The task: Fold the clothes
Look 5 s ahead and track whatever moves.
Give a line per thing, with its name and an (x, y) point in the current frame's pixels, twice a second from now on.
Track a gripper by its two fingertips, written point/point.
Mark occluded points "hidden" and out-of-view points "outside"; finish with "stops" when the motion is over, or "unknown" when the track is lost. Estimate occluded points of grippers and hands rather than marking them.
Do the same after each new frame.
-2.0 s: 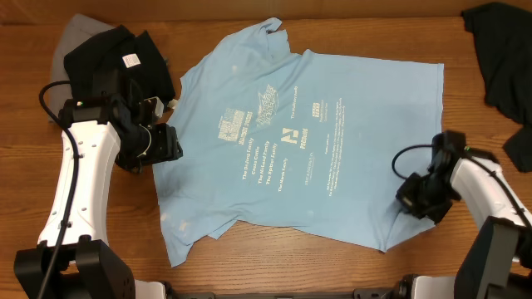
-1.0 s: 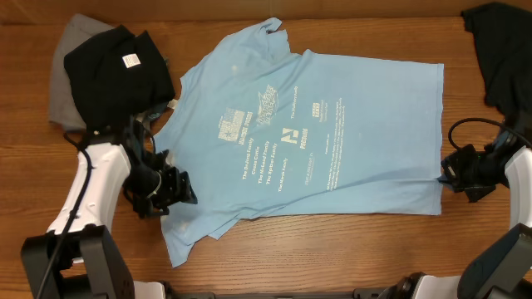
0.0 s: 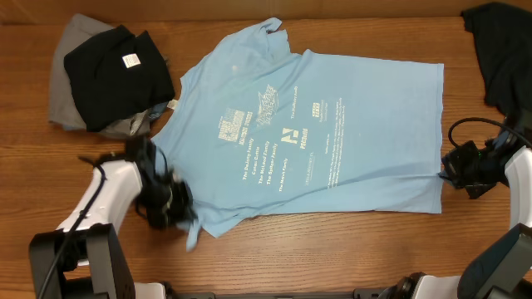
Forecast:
light blue printed T-shirt: (298, 134) (307, 124) (305, 124) (303, 124) (303, 124) (303, 124) (303, 124) (303, 124) (303, 123) (302, 122) (304, 117)
robot's left gripper: (195, 214)/(195, 214) (181, 179)/(195, 173) (209, 188)/(227, 191) (213, 190)/(218, 191) (216, 189)/(216, 189) (227, 147)/(229, 147) (195, 167)/(218, 174) (192, 173)/(212, 177) (189, 184)/(190, 184) (171, 147)/(171, 147) (175, 121)/(175, 121)
robot's right gripper: (440, 175)/(441, 175) (441, 174)/(441, 174) (441, 174)/(441, 174) (441, 174)/(441, 174) (441, 175)/(441, 175) (443, 180)/(443, 180) (443, 180)/(443, 181) (443, 180)/(443, 181) (443, 182)/(443, 182) (450, 179)/(450, 179) (457, 161)/(457, 161)

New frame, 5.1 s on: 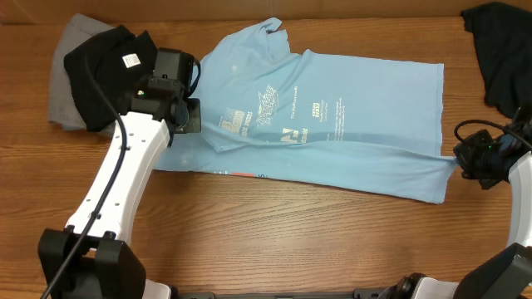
light blue printed T-shirt: (304, 115) (306, 113) (306, 114) (306, 114) (305, 119) (303, 130) (303, 148) stops
robot's left gripper: (176, 119)/(176, 119) (182, 110)/(183, 110) (156, 135)/(188, 135) (169, 168)/(200, 166) (177, 171)/(197, 168) (188, 188)/(189, 188) (173, 211)/(187, 209) (190, 90)/(211, 92) (215, 55)/(238, 59) (234, 58)/(249, 61) (240, 71)/(240, 71)
robot's right gripper: (458, 159)/(458, 159) (461, 151)/(461, 152) (462, 161)/(475, 182) (422, 180)/(435, 202) (421, 177)/(431, 195) (431, 211)/(431, 211) (452, 207)/(460, 225) (471, 117)/(481, 133) (416, 98)/(428, 110) (404, 125)/(415, 137) (416, 103)/(426, 110)

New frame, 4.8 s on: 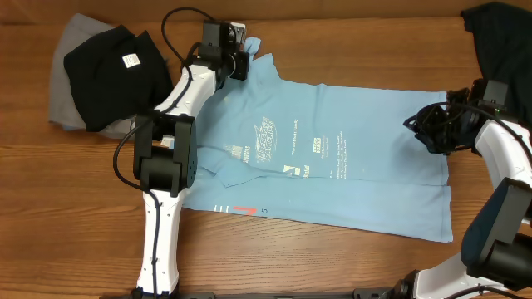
light blue printed T-shirt: (304, 149) (307, 153) (311, 161) (311, 162) (311, 162) (310, 163) (310, 164) (309, 162) (308, 159) (308, 162) (308, 166)
robot's left gripper: (241, 62)/(242, 62) (235, 78)/(235, 78) (228, 121)/(232, 121) (222, 124)/(231, 125) (223, 118)/(233, 118) (232, 100)/(249, 101) (249, 112)/(249, 112) (222, 79)/(223, 79) (206, 80)/(206, 80) (198, 119)/(207, 120) (220, 95)/(235, 98)
robot's right gripper: (405, 123)/(416, 133) (434, 85)/(445, 93) (431, 96)/(445, 107) (429, 94)/(437, 100) (432, 104)/(432, 104) (440, 104)/(440, 104) (431, 103)/(431, 103) (442, 104)/(442, 104) (444, 101)/(444, 101) (438, 121)/(438, 121) (441, 123)/(441, 123)

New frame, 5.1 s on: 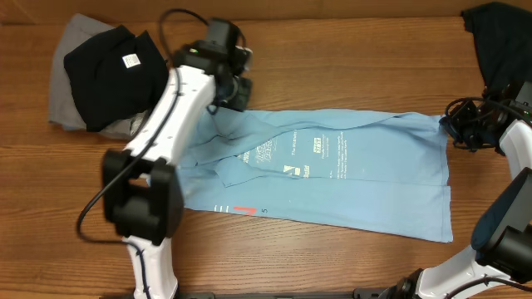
light blue printed T-shirt: (308, 167) (308, 167) (308, 167) (308, 167) (308, 167) (308, 166) (308, 168) (309, 172) (303, 181) stops
robot's left gripper: (230, 99)/(245, 102) (243, 123)/(257, 128) (244, 117)/(258, 122) (249, 121)/(253, 122) (245, 121)/(245, 121) (233, 106)/(233, 106) (228, 115)/(228, 115) (228, 125)/(228, 125) (224, 160)/(224, 161) (217, 174)/(227, 177) (215, 161)/(231, 167)
robot's right gripper: (442, 122)/(442, 122) (442, 122)/(442, 122) (442, 122)/(442, 122) (442, 122)/(442, 122) (443, 119)/(443, 119) (446, 116)/(446, 116) (448, 120)/(448, 121) (462, 138)/(462, 139) (453, 176)/(453, 176) (441, 180)/(453, 193) (429, 167)/(440, 181)

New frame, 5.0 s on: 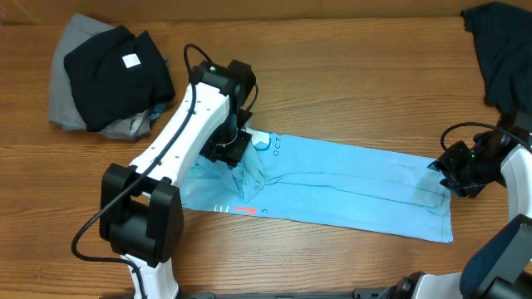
robot's left gripper: (215, 161)/(231, 167) (186, 156)/(206, 157) (208, 166)/(210, 166) (202, 159)/(202, 159) (203, 169)/(203, 169) (200, 180)/(200, 180) (205, 164)/(207, 164) (191, 161)/(210, 162) (180, 163)/(201, 164) (170, 155)/(187, 154) (170, 153)/(188, 152)
robot's right gripper: (429, 167)/(440, 181) (427, 166)/(439, 180) (427, 166)/(439, 180) (427, 166)/(439, 180) (427, 166)/(439, 180) (427, 166)/(439, 180) (427, 166)/(439, 180) (428, 161)/(443, 180) (435, 177)/(457, 204) (424, 193)/(426, 196) (440, 174)/(441, 175)

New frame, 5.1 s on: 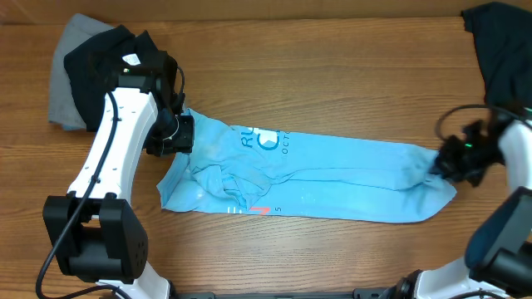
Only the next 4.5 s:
light blue printed T-shirt: (300, 171) (291, 170) (288, 170) (286, 170) stops
robot's right gripper: (430, 173)/(430, 173) (388, 166)/(400, 171) (407, 172)/(434, 190) (397, 192)/(398, 193) (379, 188)/(384, 192) (392, 186)/(407, 196) (401, 188)/(412, 195) (403, 179)/(416, 187) (399, 192)/(399, 192) (384, 197)/(386, 198)

